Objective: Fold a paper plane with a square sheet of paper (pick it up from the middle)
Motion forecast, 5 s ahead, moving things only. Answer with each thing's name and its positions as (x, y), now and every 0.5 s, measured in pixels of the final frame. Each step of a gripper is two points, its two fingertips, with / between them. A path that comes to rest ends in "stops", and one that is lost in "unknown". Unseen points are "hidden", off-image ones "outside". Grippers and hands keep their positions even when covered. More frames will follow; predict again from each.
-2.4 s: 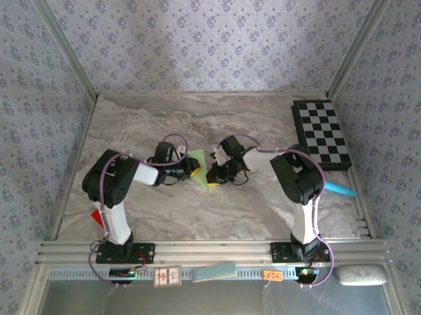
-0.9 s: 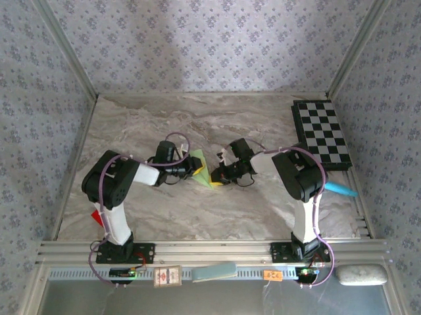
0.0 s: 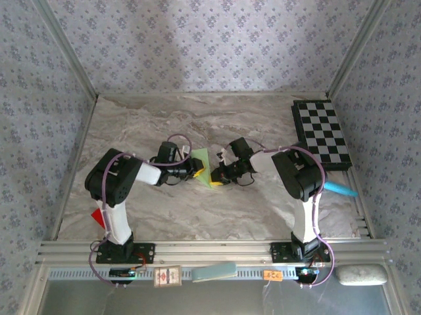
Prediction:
robot's left gripper: (204, 169)/(205, 167) (196, 170)/(200, 167) (196, 172)/(200, 169) (197, 172)/(204, 168) (197, 172)/(206, 168) (196, 173)/(206, 168) (196, 174)/(206, 169) (197, 172)/(207, 167) (197, 165)/(207, 160) (205, 163)/(208, 162) (206, 166)/(207, 166)

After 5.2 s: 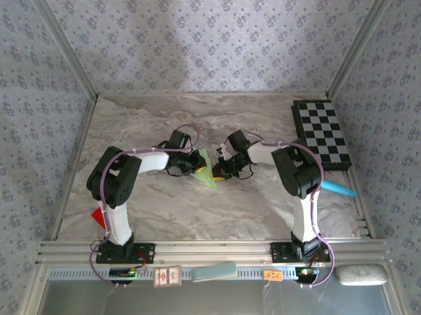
robot's right gripper: (213, 178)/(213, 178) (212, 178)/(213, 178) (212, 178)/(213, 178) (212, 178)/(213, 178) (211, 177)/(214, 178) (212, 174)/(213, 174) (209, 178)/(209, 178) (210, 180)/(210, 180) (211, 183)/(211, 183) (215, 187)/(216, 187) (218, 185)/(218, 185)

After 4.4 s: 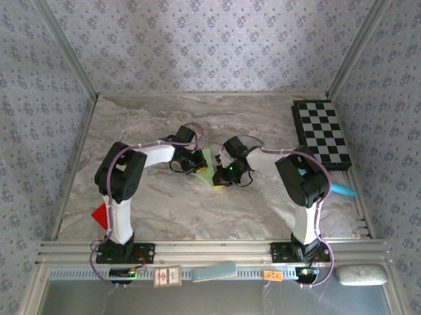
robot's left gripper: (205, 170)/(205, 170) (205, 170)/(205, 170) (205, 170)/(206, 170) (205, 169)/(207, 168) (202, 166)/(205, 164) (189, 154)/(192, 152) (181, 146)/(185, 145) (198, 161)/(200, 160) (198, 165)/(200, 164) stops
robot's right gripper: (214, 186)/(214, 186) (219, 190)/(220, 190) (211, 178)/(212, 179) (214, 182)/(214, 182) (215, 182)/(215, 182) (215, 182)/(215, 182) (216, 184)/(216, 184) (212, 177)/(213, 177) (210, 174)/(210, 174) stops

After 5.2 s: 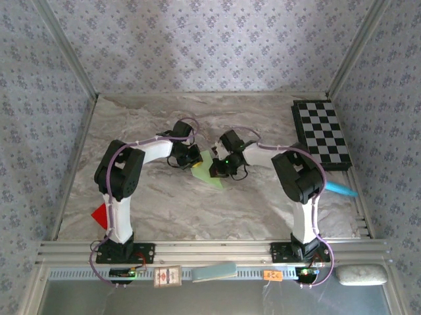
green folded paper: (205, 169) (205, 169) (205, 169) (205, 169) (202, 154) (200, 138) (198, 135) (198, 134) (196, 136) (190, 138) (174, 138)
robot's left gripper: (199, 164)/(200, 164) (200, 164)/(200, 164) (192, 152)/(200, 145) (171, 167)/(180, 156) (172, 165)/(182, 153) (184, 150)/(192, 138) (195, 144)/(200, 137) (201, 139)/(203, 136) (202, 138)/(202, 138) (196, 143)/(196, 143) (177, 148)/(178, 148)
robot's right gripper: (211, 177)/(212, 177) (222, 188)/(223, 188) (216, 165)/(222, 166) (206, 160)/(211, 161) (205, 163)/(206, 163) (204, 133)/(204, 133) (202, 127)/(202, 127) (201, 126)/(202, 127) (202, 125)/(203, 127) (226, 124)/(231, 128) (239, 136)/(248, 139)

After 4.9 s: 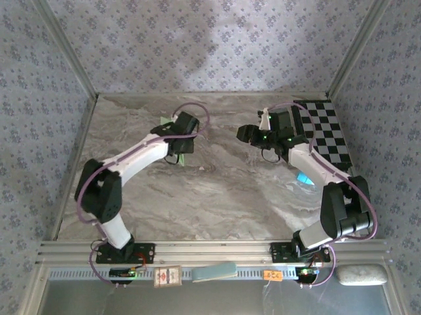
green folded paper: (174, 136) (174, 146) (177, 152) (181, 153) (186, 155) (189, 155) (192, 155) (199, 158) (206, 161) (210, 163) (210, 163)
robot's left gripper: (181, 145)/(182, 145) (177, 154)/(177, 154) (180, 158)/(182, 160) (184, 160)/(191, 161) (197, 163)/(204, 162) (183, 162)/(186, 160) (181, 161)/(182, 161) (196, 168)/(197, 168) (199, 170)/(199, 170) stops
robot's right gripper: (238, 133)/(247, 137) (243, 140)/(252, 144) (244, 140)/(253, 144) (244, 140)/(253, 145) (245, 140)/(254, 145) (242, 142)/(251, 147) (240, 144)/(249, 149) (228, 154)/(236, 158) (219, 170)/(225, 174) (217, 171)/(222, 176) (214, 170)/(218, 174)

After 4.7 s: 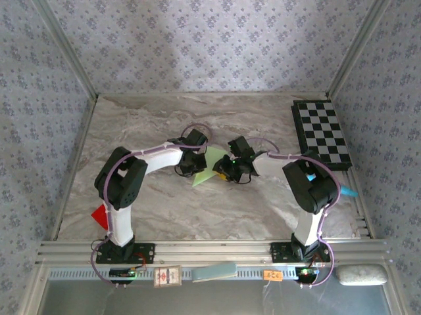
green folded paper: (210, 163) (210, 163) (210, 163) (210, 163) (210, 163) (210, 163) (210, 163) (213, 161) (220, 159) (226, 160) (226, 161)
robot's left gripper: (200, 171)/(200, 171) (199, 171)/(199, 171) (199, 171)/(199, 171) (199, 171)/(199, 171) (199, 171)/(199, 171) (199, 171)/(199, 171) (199, 171)/(199, 171) (187, 167)/(201, 162) (198, 164)/(214, 168) (211, 165)/(221, 174) (214, 171)/(220, 179)
robot's right gripper: (215, 171)/(219, 175) (214, 170)/(219, 174) (216, 169)/(221, 174) (216, 168)/(219, 171) (217, 170)/(220, 174) (216, 170)/(218, 173) (212, 168)/(214, 170) (216, 165)/(216, 165) (222, 164)/(223, 164) stops

